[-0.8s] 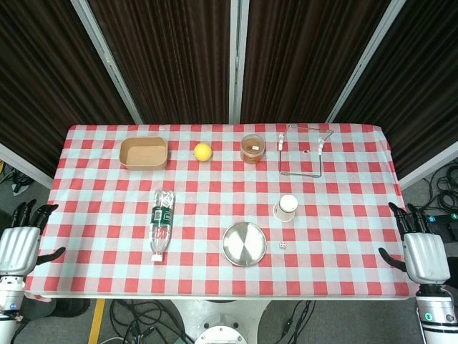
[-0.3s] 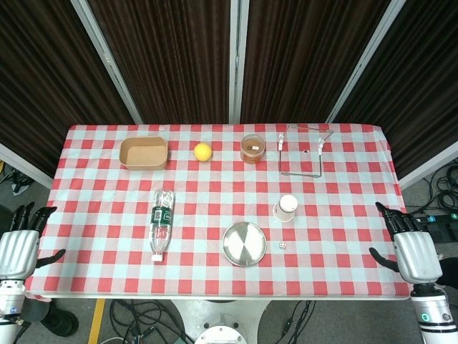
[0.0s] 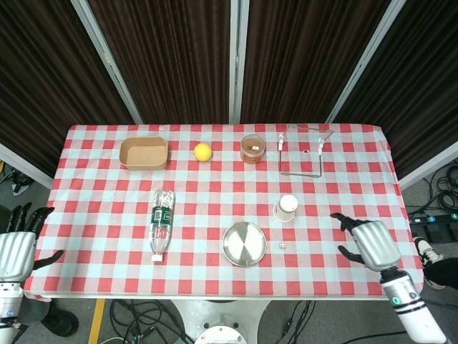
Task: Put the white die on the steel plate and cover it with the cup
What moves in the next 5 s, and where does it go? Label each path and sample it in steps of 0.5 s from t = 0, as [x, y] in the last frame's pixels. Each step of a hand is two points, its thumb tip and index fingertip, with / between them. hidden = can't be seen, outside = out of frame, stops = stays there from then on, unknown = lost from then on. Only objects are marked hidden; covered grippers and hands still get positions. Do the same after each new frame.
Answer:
white die: [283, 245] [283, 245] [283, 245] [280, 242] [262, 241] [240, 243] [240, 243] [240, 243] [240, 243] [240, 243] hidden
white paper cup: [286, 208] [286, 208] [286, 208] [286, 208] [286, 208] [286, 208] [286, 208] [286, 208] [280, 210] [264, 219] [244, 239]
right robot hand: [339, 247]/[331, 215] [301, 248]/[294, 232] [285, 249]/[278, 239] [281, 246]/[275, 238] [264, 245]/[257, 239] [250, 240]/[240, 227] [278, 217]/[268, 184] [292, 214]/[290, 184] [284, 217]/[280, 190] [270, 224]/[261, 204] [248, 246]/[236, 227]

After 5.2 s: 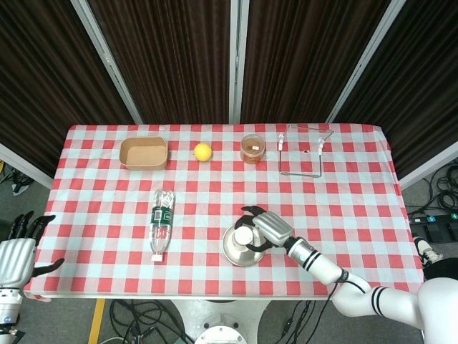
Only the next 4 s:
white paper cup: [243, 239] [241, 244] [240, 245] [240, 248] [238, 249] [238, 247] [246, 228] [270, 203] [273, 204]
right robot hand: [247, 245]/[235, 228] [246, 252]/[233, 234] [245, 252]/[233, 234] [244, 254]/[232, 237] [243, 257]/[230, 239] [243, 255]/[230, 238] [250, 235]/[239, 217] [277, 208]/[270, 186] [290, 206]/[285, 173]

